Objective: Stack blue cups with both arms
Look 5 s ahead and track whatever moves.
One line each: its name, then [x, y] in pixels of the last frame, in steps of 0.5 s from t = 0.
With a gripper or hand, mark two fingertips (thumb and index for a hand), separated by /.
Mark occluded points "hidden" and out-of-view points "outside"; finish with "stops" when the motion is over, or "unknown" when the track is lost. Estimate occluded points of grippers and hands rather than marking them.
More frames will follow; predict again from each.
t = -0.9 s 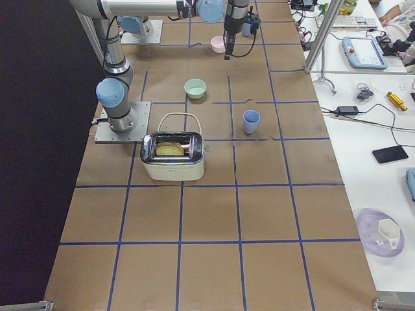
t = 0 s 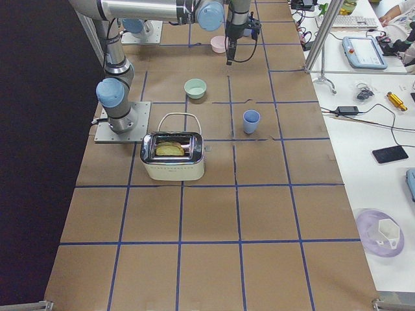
blue cup: [251, 122] [251, 122] [251, 122] [251, 122] [251, 122] [251, 120] [251, 117] [246, 105] [240, 94] [235, 82] [236, 78]
right gripper: [229, 65]/[230, 61] [244, 85]/[244, 80] [260, 106]/[259, 100] [259, 118]/[258, 111] [255, 129]/[255, 122] [255, 127]/[255, 122] [255, 121]/[255, 119] [249, 110]/[250, 107] [243, 98]/[244, 96] [237, 87]/[238, 84] [239, 82]/[239, 79]
left gripper: outside outside outside outside [248, 21]/[248, 18] [248, 25]/[248, 22] [248, 30]/[248, 27] outside outside outside outside

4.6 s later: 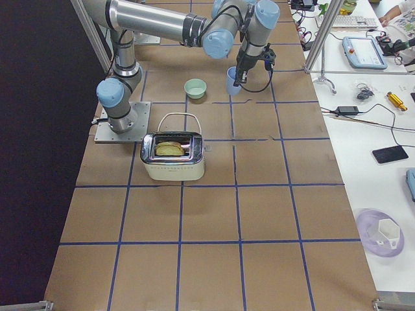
blue cup: [234, 81] [236, 77] [239, 74] [241, 70] [243, 66] [245, 62] stops
blue cup: hidden hidden hidden hidden hidden [253, 34] [250, 42] [247, 50] [247, 52] [247, 55] [246, 56]
right gripper: [237, 86]/[237, 83] [239, 82]/[239, 79] [241, 78]/[242, 75] [244, 67]/[245, 64] [248, 50]/[249, 48] [251, 36]/[252, 33] [249, 44]/[250, 41] [246, 52]/[247, 49] [246, 51]/[247, 48] [246, 50]/[247, 47] [236, 55]/[237, 51]
human hand: [383, 23]/[379, 21] [383, 23]/[379, 21] [383, 23]/[379, 21] [379, 21]/[375, 18] [372, 17]/[368, 14] [367, 14]/[361, 10] [376, 22]/[371, 18] [386, 30]/[381, 25] [388, 29]/[384, 25] [391, 27]/[386, 25] outside

